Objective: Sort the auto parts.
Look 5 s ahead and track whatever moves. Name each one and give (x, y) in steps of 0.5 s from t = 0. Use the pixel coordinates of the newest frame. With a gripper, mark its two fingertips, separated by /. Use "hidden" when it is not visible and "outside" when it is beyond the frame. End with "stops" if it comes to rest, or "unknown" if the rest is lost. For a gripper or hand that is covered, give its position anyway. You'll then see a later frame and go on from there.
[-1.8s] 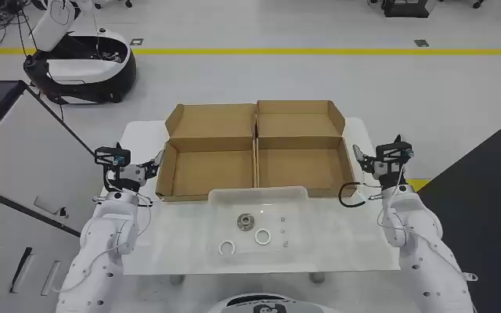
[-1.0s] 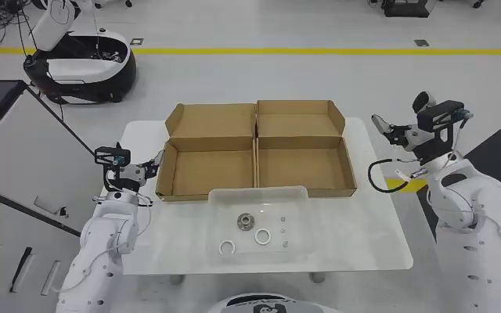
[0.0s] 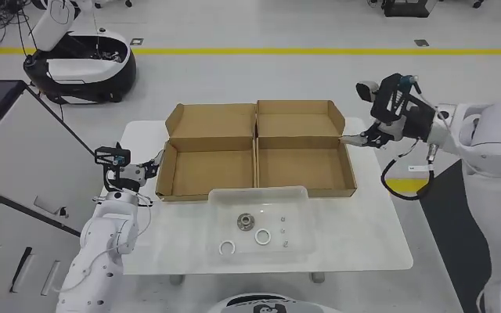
robot's right gripper: (337, 143)/(360, 86) (327, 186)/(327, 124) (334, 220)/(318, 162) (335, 216)/(322, 161) (328, 222)/(313, 165) (313, 235)/(298, 182) (299, 242)/(290, 191) (293, 245)/(284, 198) (292, 244)/(286, 213) (291, 250)/(286, 226) (289, 251)/(285, 226)

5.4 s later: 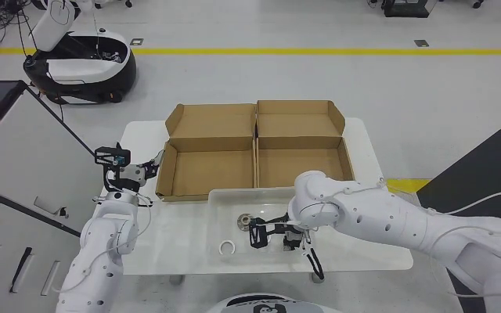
silver hex bolt: hidden hidden hidden hidden hidden (292, 198) (281, 178) (261, 140) (272, 137) (283, 133) (346, 141)
robot's right gripper: (287, 251)/(284, 227) (285, 252)/(282, 228) (286, 251)/(283, 228) (285, 239)/(285, 238) (289, 223)/(289, 223) (294, 192)/(293, 191) (276, 177)/(276, 176) (265, 131)/(264, 131) (296, 104)/(295, 103) (286, 121)/(285, 120) (409, 101)/(407, 99)

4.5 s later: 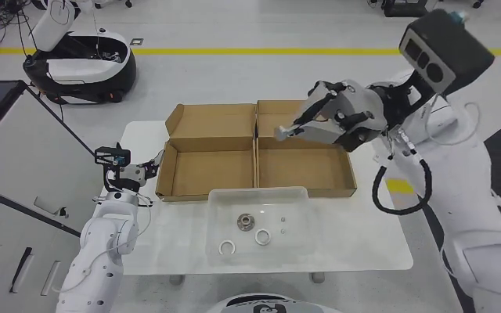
silver hex bolt: (283, 133) (346, 141) (409, 148) (471, 156) (377, 165) (315, 168) (341, 154) (384, 146) (349, 137) (298, 117) (307, 110)
robot's right gripper: (286, 121)/(285, 120) (409, 101)/(407, 99) (319, 137)/(318, 135) (445, 135)/(443, 134) (375, 145)/(374, 144) (299, 155)/(298, 154) (344, 137)/(343, 136) (371, 131)/(370, 130) (358, 132)/(357, 131) (302, 113)/(302, 113) (311, 98)/(311, 98)

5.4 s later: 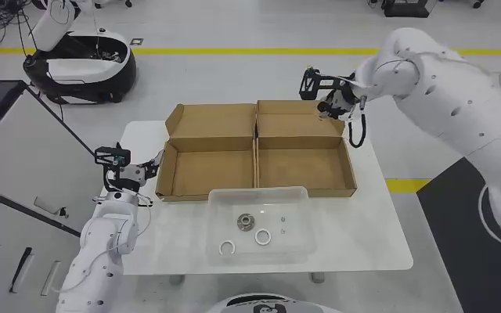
silver hex bolt: (321, 118) (321, 136) (320, 154) (320, 168) (316, 169) (313, 169) (311, 169) hidden hidden hidden hidden
robot's right gripper: (323, 113)/(323, 112) (315, 150)/(316, 149) (323, 156)/(323, 156) (321, 165)/(321, 165) (318, 168)/(318, 166) (312, 171)/(319, 150) (303, 160)/(311, 121) (295, 189)/(293, 139) (297, 227)/(286, 174) (293, 241)/(284, 191) (291, 239)/(284, 194)

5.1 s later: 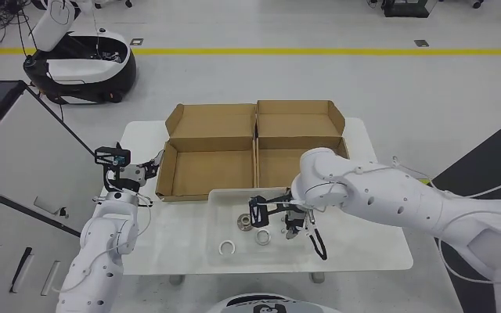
robot's right gripper: (290, 239)/(283, 193) (288, 240)/(283, 194) (288, 240)/(283, 192) (287, 241)/(284, 193) (289, 244)/(285, 199) (286, 241)/(283, 215) stops

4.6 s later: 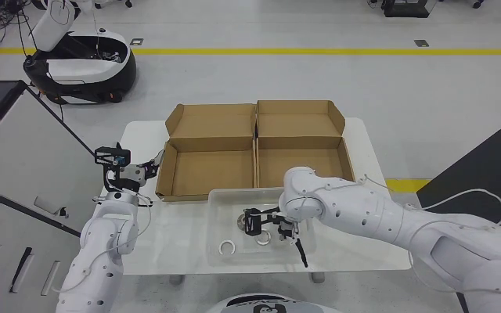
small silver nut: hidden hidden hidden hidden (271, 213) (265, 202) (268, 178) (279, 166) (290, 153) (310, 159) (329, 165)
robot's right gripper: (283, 239)/(282, 218) (283, 237)/(282, 218) (283, 226)/(283, 226) (274, 221)/(274, 221) (273, 214)/(273, 213) (262, 198)/(262, 198) (263, 178)/(262, 177) (263, 178)/(262, 177) (285, 149)/(285, 148) (381, 128)/(380, 126) (320, 157)/(319, 156)

